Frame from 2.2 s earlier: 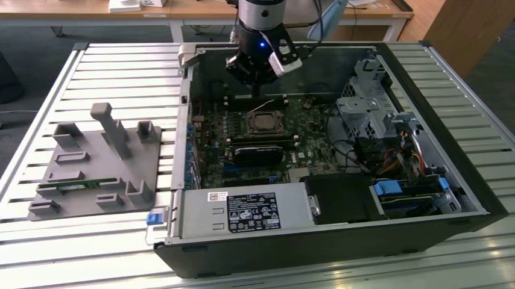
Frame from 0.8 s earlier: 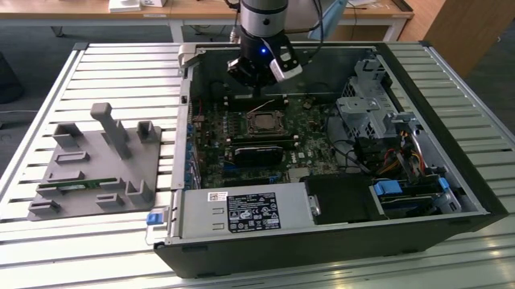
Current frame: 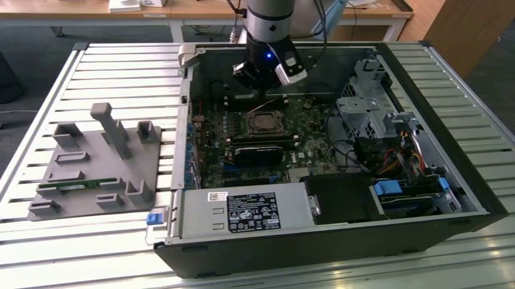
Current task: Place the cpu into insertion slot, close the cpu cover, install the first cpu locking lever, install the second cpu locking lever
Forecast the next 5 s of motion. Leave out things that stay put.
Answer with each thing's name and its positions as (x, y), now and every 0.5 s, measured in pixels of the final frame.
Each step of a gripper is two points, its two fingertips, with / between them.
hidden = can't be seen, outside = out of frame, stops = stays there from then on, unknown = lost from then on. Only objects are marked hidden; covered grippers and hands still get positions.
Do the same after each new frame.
gripper: (260, 105)/(260, 105) (261, 106)/(260, 106) (262, 106)/(261, 106) (262, 107)/(262, 107) (264, 107)/(263, 107) (266, 108)/(265, 108) (267, 108)/(267, 108) (268, 110)/(268, 110) stops

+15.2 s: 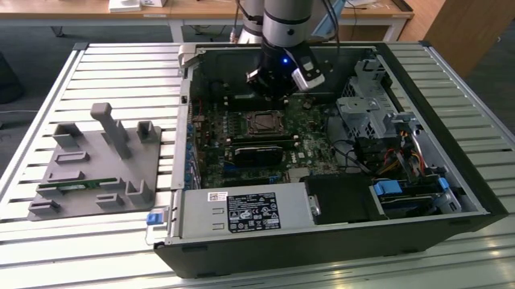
gripper: (273, 113)/(272, 113) (273, 109)/(273, 109) (274, 112)/(274, 112) (275, 117)/(275, 117) (275, 121)/(275, 121) (275, 121)/(274, 121) (275, 126)/(274, 126) (274, 128)/(274, 128) (274, 131)/(274, 131) (270, 133)/(269, 133) (263, 134)/(263, 134)

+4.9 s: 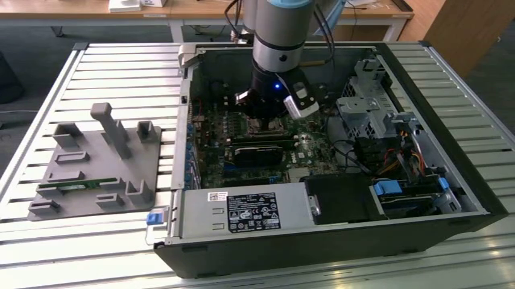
gripper: (264, 134)/(264, 134) (263, 135)/(263, 135) (262, 136)/(262, 136) (258, 135)/(258, 135) (257, 137)/(257, 137) (257, 137)/(256, 137) (255, 136)/(255, 136) stops

